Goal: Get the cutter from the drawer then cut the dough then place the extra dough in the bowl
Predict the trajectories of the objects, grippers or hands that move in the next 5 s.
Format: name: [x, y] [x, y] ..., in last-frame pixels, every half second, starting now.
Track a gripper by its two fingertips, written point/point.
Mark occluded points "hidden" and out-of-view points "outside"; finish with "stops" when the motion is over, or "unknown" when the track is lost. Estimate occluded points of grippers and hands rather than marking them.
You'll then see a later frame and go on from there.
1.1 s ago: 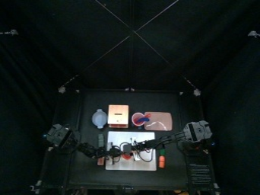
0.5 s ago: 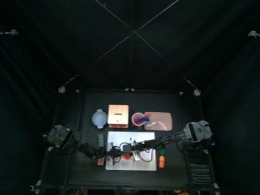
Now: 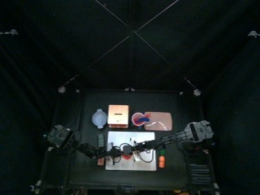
red dough ring: [127, 154] [127, 154] [128, 153] [128, 153] [128, 152] [128, 152] [128, 152] [128, 152] [128, 145] [129, 133] [112, 119]
red round dough cutter: [127, 153] [130, 152] [138, 148] [146, 146] stops
left gripper: [123, 154]/[123, 152] [123, 154]/[123, 152] [124, 154]/[124, 152] [126, 153]/[126, 152] [127, 153]/[127, 151] [127, 154]/[127, 146] [126, 152]/[126, 145] [125, 154]/[125, 150] [125, 146]/[125, 144] [126, 133]/[126, 131] [109, 119]/[109, 117]
right gripper: [128, 155]/[128, 151] [131, 153]/[130, 149] [138, 149]/[137, 145] [145, 147]/[144, 143] [145, 148]/[144, 144] [145, 149]/[144, 145] [145, 149]/[144, 144] [144, 149]/[144, 144] [144, 149]/[143, 144] [144, 149]/[143, 144] [142, 149]/[141, 144]

